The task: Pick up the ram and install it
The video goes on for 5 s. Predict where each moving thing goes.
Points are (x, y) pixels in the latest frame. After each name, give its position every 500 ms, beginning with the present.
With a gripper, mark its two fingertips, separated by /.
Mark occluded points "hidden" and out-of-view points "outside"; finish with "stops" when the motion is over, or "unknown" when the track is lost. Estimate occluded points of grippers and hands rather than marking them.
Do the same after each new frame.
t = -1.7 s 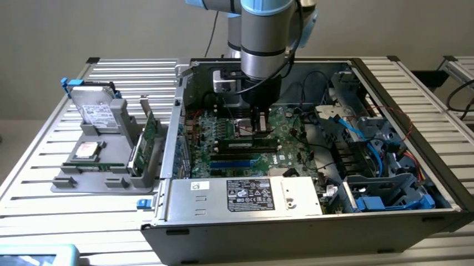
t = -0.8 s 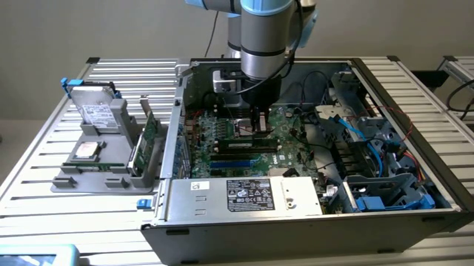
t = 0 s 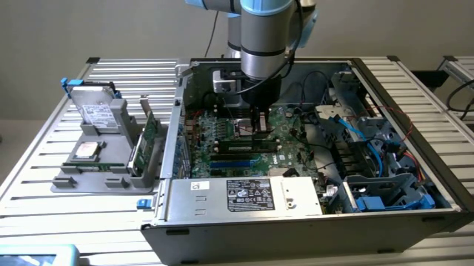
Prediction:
gripper: (256, 142)/(257, 145) (256, 139)/(257, 143) (258, 137)/(259, 140) (261, 136)/(262, 140) (261, 136)/(262, 140) (261, 136)/(262, 140) (262, 138)/(262, 138) (263, 138)/(264, 139) stops

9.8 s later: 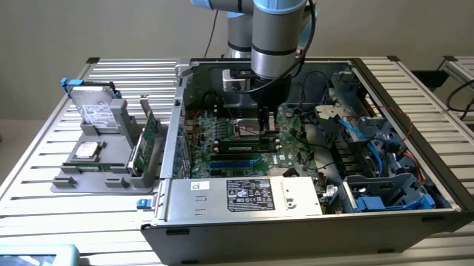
gripper: (264, 143)/(264, 144) (264, 143)/(264, 144) (264, 144)/(264, 144) (264, 144)/(264, 144) (260, 141)/(261, 141) (251, 142)/(251, 142) (245, 142)/(245, 142) stops

